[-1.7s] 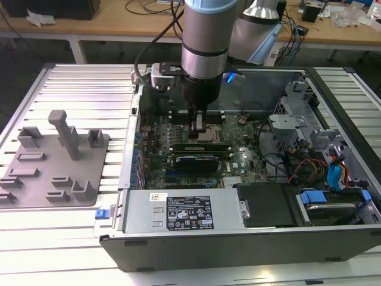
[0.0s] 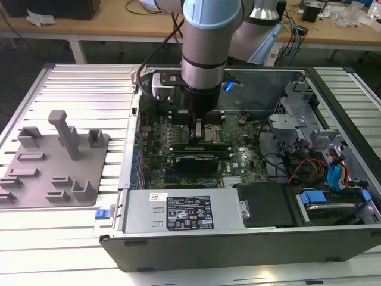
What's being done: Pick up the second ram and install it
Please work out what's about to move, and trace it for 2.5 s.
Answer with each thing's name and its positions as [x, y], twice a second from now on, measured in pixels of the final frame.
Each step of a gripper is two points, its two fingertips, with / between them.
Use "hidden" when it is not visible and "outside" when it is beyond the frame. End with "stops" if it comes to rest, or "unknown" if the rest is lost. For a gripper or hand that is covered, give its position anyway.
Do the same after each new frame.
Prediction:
gripper: [191, 148]/[191, 148] [191, 149]/[191, 149] [191, 150]/[191, 150] [191, 150]/[191, 150] [192, 144]/[192, 144] [192, 139]/[192, 139]

